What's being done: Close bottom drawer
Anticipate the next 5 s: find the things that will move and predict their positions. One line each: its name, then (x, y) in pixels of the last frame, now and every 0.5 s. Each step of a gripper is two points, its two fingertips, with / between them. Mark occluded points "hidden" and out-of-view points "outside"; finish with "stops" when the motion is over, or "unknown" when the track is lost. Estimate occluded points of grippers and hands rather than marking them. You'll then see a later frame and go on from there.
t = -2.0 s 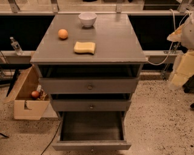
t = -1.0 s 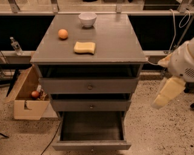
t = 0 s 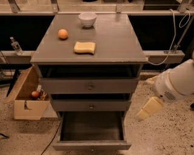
robot gripper with yellow fingers: (138, 119)/(147, 81) (127, 124)/(136, 90) (120, 129)/(128, 100) (119, 131)/(127, 101) (120, 134)/(127, 107) (120, 141)/(128, 116) (121, 147)/(128, 126) (120, 147)/(127, 126) (119, 148)/(125, 128) (120, 149)/(123, 132) (120, 147)/(125, 138)

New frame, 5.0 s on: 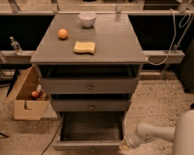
gray wooden drawer with knob: (92, 130) (92, 130) (92, 130) (92, 130) (92, 130) (92, 128) (92, 125) (92, 122) (92, 120) (92, 117) (92, 115)
robot gripper with yellow fingers: (120, 147)/(125, 138) (119, 151)/(123, 143) (118, 154)/(121, 147) (115, 152)/(119, 146) (113, 151)/(117, 145) (110, 148)/(114, 142) (107, 143)/(110, 138) (107, 141)/(110, 135) (106, 137)/(109, 132) (105, 133)/(108, 128) (104, 129)/(107, 125)

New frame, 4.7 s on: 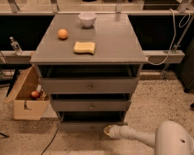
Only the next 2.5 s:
gray wooden drawer with knob: (92, 117) (92, 115) (92, 113) (92, 111) stops
robot gripper with yellow fingers: (104, 132)/(107, 127) (104, 128)/(107, 124) (104, 124)/(107, 121) (104, 122)/(107, 118) (106, 122)/(109, 118) (108, 122)/(111, 119)

